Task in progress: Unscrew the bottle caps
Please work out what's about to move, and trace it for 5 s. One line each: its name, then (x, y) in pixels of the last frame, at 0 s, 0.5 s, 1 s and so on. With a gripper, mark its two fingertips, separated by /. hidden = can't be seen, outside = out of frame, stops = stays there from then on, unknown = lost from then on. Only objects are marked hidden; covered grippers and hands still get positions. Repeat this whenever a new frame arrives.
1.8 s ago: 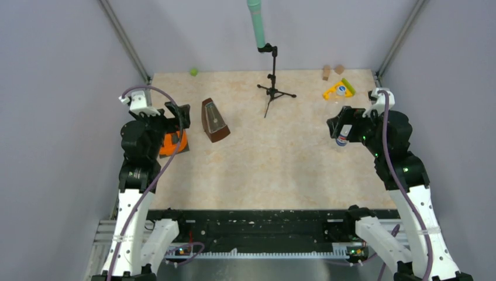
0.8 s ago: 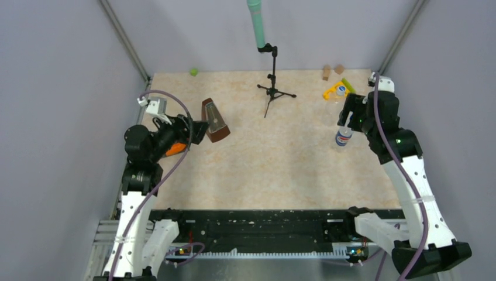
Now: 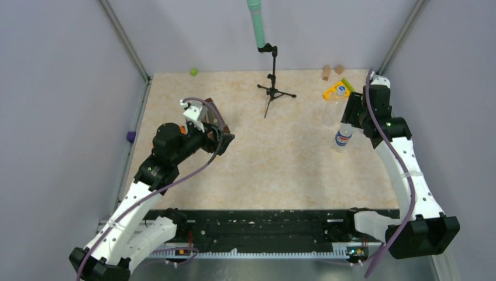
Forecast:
clear Pepsi bottle with blue cap: (343, 138) (343, 137) (342, 137) (333, 139) (299, 146) (281, 158) (268, 171) (266, 173) (265, 174) (265, 173) (255, 169)
robot's left gripper: (216, 126)/(233, 135) (214, 125)/(232, 133) (213, 124)/(232, 133) (212, 124)/(232, 132) (225, 121)/(242, 130) (260, 141)/(270, 157) (268, 154)/(274, 169) (268, 163)/(271, 179) (271, 164)/(272, 176) (272, 168)/(273, 172) (262, 164)/(263, 167)
robot's right gripper: (347, 115)/(363, 119) (348, 115)/(358, 117) (348, 116)/(357, 117) (347, 116)/(354, 117) (315, 124)/(319, 124) (293, 138)/(295, 137) (287, 145)/(287, 142) (285, 147)/(285, 143) stops

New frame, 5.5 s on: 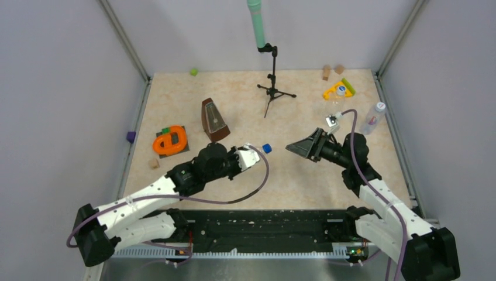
robot's right gripper: (287, 146)/(292, 148) (279, 144)/(282, 147) (272, 150)/(275, 152) (270, 151)/(272, 153) (270, 153)/(271, 154) (270, 154)/(271, 155) (271, 160)/(273, 159) (268, 154)/(270, 153) (268, 158)/(269, 158) stops

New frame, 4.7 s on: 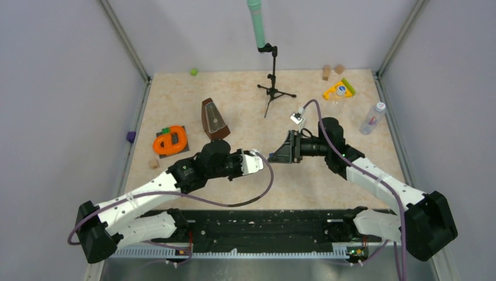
robot's left gripper: (250, 162)/(251, 168) (250, 162)/(251, 168) (249, 162)/(251, 169) (249, 151)/(255, 175) (249, 160)/(251, 169) (250, 162)/(251, 171) (250, 163)/(251, 171) (244, 154)/(245, 163) (244, 149)/(245, 158) (244, 151)/(245, 160) (246, 160)/(247, 169)

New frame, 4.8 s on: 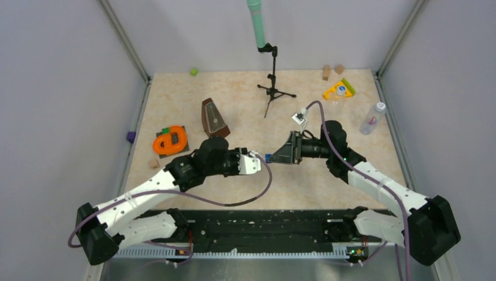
clear Pepsi bottle with blue cap: (236, 161) (242, 165) (239, 163) (237, 161) (237, 160) (238, 161) (242, 166) (244, 170) (240, 163) stops
robot's left gripper: (244, 156)/(246, 165) (250, 165)/(250, 174) (253, 166)/(253, 175) (243, 159)/(244, 168) (245, 155)/(246, 164) (245, 157)/(246, 166) (249, 166)/(249, 176) (253, 172)/(252, 182) (248, 159)/(248, 169) (247, 155)/(247, 164) (246, 155)/(247, 165)
robot's right gripper: (268, 159)/(269, 159) (273, 165)/(275, 162) (278, 167)/(280, 159) (270, 161)/(274, 158) (267, 158)/(268, 157) (267, 159)/(269, 158) (270, 167)/(271, 163) (274, 170)/(274, 163) (274, 158)/(277, 150) (268, 157)/(270, 155) (270, 159)/(271, 157)

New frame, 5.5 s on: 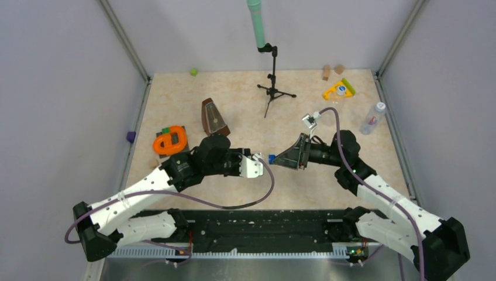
clear Pepsi bottle with blue cap: (239, 161) (239, 161) (239, 161) (241, 161) (244, 161) (251, 159) (255, 154) (257, 153) (258, 156) (260, 159) (260, 161)
robot's left gripper: (247, 156)/(247, 165) (245, 155)/(246, 165) (246, 156)/(246, 165) (248, 162)/(248, 171) (252, 165)/(251, 174) (268, 155)/(270, 164) (267, 145)/(272, 152) (267, 149)/(272, 156) (270, 150)/(275, 157) (272, 151)/(276, 159) (276, 160)/(276, 167)
robot's right gripper: (272, 160)/(273, 158) (271, 159)/(272, 158) (271, 159)/(272, 158) (271, 163)/(272, 159) (275, 163)/(276, 155) (277, 136)/(284, 131) (290, 123)/(297, 122) (278, 125)/(282, 124) (278, 123)/(281, 122) (278, 122)/(281, 122) (276, 129)/(277, 125)

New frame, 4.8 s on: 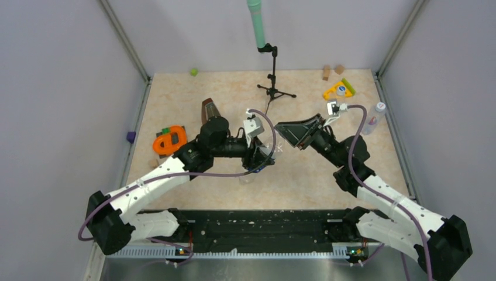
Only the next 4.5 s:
clear Pepsi bottle with blue cap: (260, 161) (258, 161) (256, 161) (253, 161) (244, 157) (239, 157) (236, 158) (239, 161) (244, 166) (246, 172)
robot's left gripper: (273, 155)/(275, 162) (277, 169)/(273, 177) (277, 173)/(273, 181) (265, 156)/(267, 165) (250, 152)/(252, 162) (243, 151)/(243, 161) (245, 151)/(245, 161) (245, 159)/(245, 169) (251, 167)/(250, 177) (251, 172)/(249, 181)
robot's right gripper: (275, 125)/(277, 123) (278, 142)/(277, 135) (281, 153)/(276, 134) (281, 131)/(286, 127) (273, 142)/(278, 139) (269, 154)/(271, 152) (269, 156)/(270, 154) (271, 162)/(272, 160) (277, 169)/(277, 164) (277, 173)/(277, 166)

